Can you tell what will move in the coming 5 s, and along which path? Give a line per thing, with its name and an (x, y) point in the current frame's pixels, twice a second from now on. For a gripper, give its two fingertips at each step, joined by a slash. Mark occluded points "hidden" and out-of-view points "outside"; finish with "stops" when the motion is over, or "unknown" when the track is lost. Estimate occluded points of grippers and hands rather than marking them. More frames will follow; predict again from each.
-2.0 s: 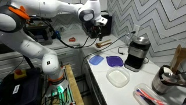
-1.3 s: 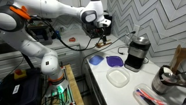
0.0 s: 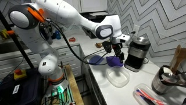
small clear plastic container: (149, 97) (149, 97) (149, 97) (149, 97) (149, 97) (149, 97) (150, 97) (151, 96) (149, 93) (143, 84) (130, 72)
red plastic spoon: (152, 98) (152, 98) (152, 98) (152, 98) (152, 98) (152, 97) (153, 97) (154, 97) (154, 92) (149, 83) (135, 71)
red and white utensil: (151, 99) (151, 99) (151, 99) (151, 99) (151, 99) (151, 98) (152, 98) (153, 99) (152, 95) (147, 85) (132, 73)
blue and black utensil: (146, 98) (146, 98) (146, 98) (146, 98) (146, 98) (146, 97) (147, 97) (148, 96) (147, 91) (141, 83) (127, 72)
gripper: (122, 63)/(118, 57) (129, 74)/(124, 67) (137, 82)/(130, 73) (140, 86)/(131, 77) (144, 88)/(134, 79) (142, 86)/(136, 82) (142, 87)/(140, 85) (142, 85)/(141, 84) (143, 80)/(141, 79) (137, 73)/(136, 72) (124, 63)/(123, 62)

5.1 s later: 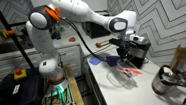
small clear plastic container: (128, 70) (118, 69) (118, 71) (118, 73) (119, 76) stops
red plastic spoon: (132, 70) (122, 70) (122, 71) (122, 73) (122, 75) stops
red and white utensil: (130, 72) (120, 71) (120, 73) (121, 74) (121, 76) stops
blue and black utensil: (125, 70) (117, 70) (117, 72) (118, 73) (119, 75) stops
gripper: (123, 62)/(122, 62) (115, 62)/(114, 62) (115, 65)/(114, 64) (116, 66)/(114, 65) (121, 67)/(115, 63) (120, 75)/(116, 68) (121, 76)/(119, 70) (122, 76)/(121, 71) (122, 77)/(121, 72) (122, 78)/(121, 73) (122, 79)/(120, 72)

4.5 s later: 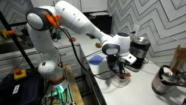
red plastic spoon: (122, 75) (122, 75) (122, 75) (123, 74) (124, 72) (124, 72) (125, 81) (125, 89) (124, 93) (118, 100) (119, 100)
red and white utensil: (121, 76) (121, 76) (121, 76) (122, 75) (123, 73) (123, 73) (124, 81) (124, 89) (123, 93) (118, 103) (116, 104)
gripper: (122, 77)/(121, 73) (122, 79)/(120, 72) (122, 79)/(121, 74) (123, 77)/(123, 75) (124, 76)/(124, 74) (125, 73)/(125, 72) (125, 86)/(125, 84) (124, 92)/(125, 90) (123, 96)/(124, 95) outside outside

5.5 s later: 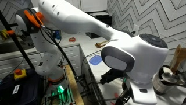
gripper: outside/(129, 95) (116, 102)/(126, 91) (114, 91)/(122, 81) (103, 72)/(108, 64) (97, 64)/(100, 57) (97, 64)/(100, 57) (96, 62)/(97, 55) (97, 61)/(96, 55) (97, 64)/(96, 59) (96, 67)/(95, 62) (96, 70)/(95, 64)

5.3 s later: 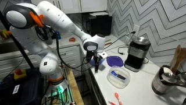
light blue lid: (96, 61) (95, 65) (95, 67) (95, 68) (95, 69) (95, 69) (97, 68) hidden hidden hidden hidden
gripper: (96, 71)/(96, 65) (94, 74)/(94, 68) (94, 77)/(94, 70) (93, 77)/(94, 70) (90, 76)/(91, 68) (90, 76)/(91, 67) (87, 75)/(89, 66) (86, 74)/(89, 66) (89, 74)/(92, 66) (90, 71)/(92, 67) (90, 69)/(91, 68)

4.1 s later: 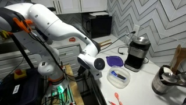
light blue lid: hidden hidden hidden hidden hidden hidden hidden hidden (112, 69) (115, 70) (117, 70)
gripper: (89, 74)/(92, 66) (90, 71)/(92, 67) (90, 69)/(91, 67) (93, 66)/(93, 65) (95, 65)/(95, 64) (95, 65)/(95, 64) (100, 65)/(100, 64) (104, 66)/(103, 65) (110, 69)/(109, 68) (114, 71)/(113, 71) (116, 72)/(115, 71)

